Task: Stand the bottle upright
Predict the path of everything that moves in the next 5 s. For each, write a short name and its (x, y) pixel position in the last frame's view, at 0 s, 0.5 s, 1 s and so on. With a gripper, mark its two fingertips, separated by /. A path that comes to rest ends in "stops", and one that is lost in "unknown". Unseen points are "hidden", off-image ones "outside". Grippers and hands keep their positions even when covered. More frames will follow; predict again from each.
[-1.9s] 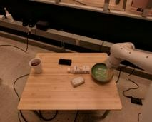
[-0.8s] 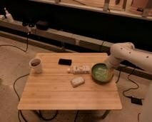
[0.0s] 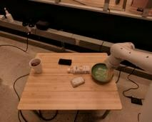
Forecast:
robot's right gripper: (107, 79)/(105, 65) (107, 78)/(104, 63) (94, 71)/(90, 56) (92, 70)/(87, 56) (87, 74)/(83, 61) (81, 74)/(78, 61) (78, 74)/(75, 62) (78, 76)/(75, 64) (79, 76)/(76, 65) (79, 76)/(76, 65) (78, 74)/(77, 68)

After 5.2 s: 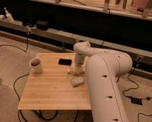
white plastic bottle: (80, 70) (79, 69) (78, 67) (77, 65) (76, 64) (79, 66) (80, 67) (80, 67) (80, 67) (80, 67) (81, 67)
robot's right gripper: (78, 73)/(77, 69) (78, 72)/(77, 70) (77, 70)/(76, 68) (75, 66)/(74, 64) (76, 65)/(76, 63) (80, 68)/(79, 65) (81, 68)/(80, 65) (81, 67)/(80, 64) (81, 71)/(80, 62) (82, 73)/(80, 60) (83, 73)/(81, 60)

